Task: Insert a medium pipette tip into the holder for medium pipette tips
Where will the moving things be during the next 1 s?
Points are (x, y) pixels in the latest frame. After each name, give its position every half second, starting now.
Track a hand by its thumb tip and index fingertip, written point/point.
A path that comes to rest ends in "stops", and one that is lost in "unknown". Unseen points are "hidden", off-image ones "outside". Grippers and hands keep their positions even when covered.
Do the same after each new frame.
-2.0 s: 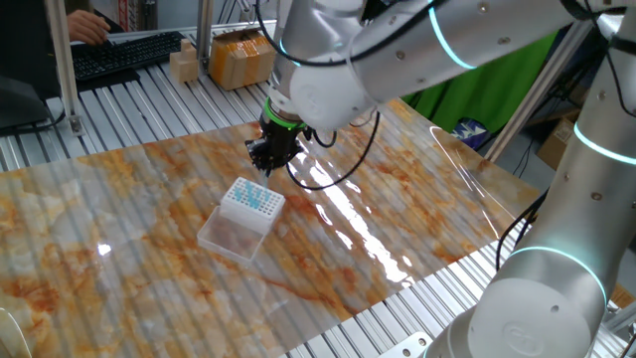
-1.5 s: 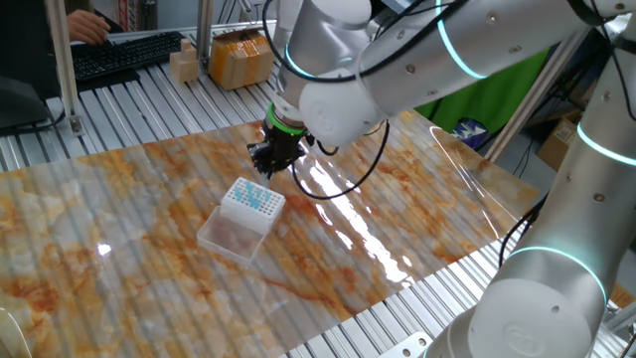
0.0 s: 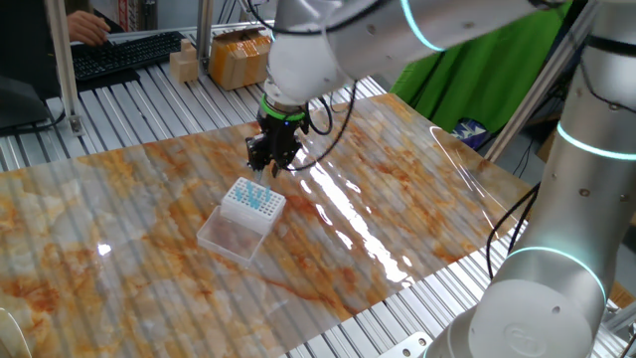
blue pipette tip: (265, 182) (266, 189) (267, 195)
human hand: (110, 29)/(105, 40) (121, 19)/(124, 27) (130, 12)/(139, 16)

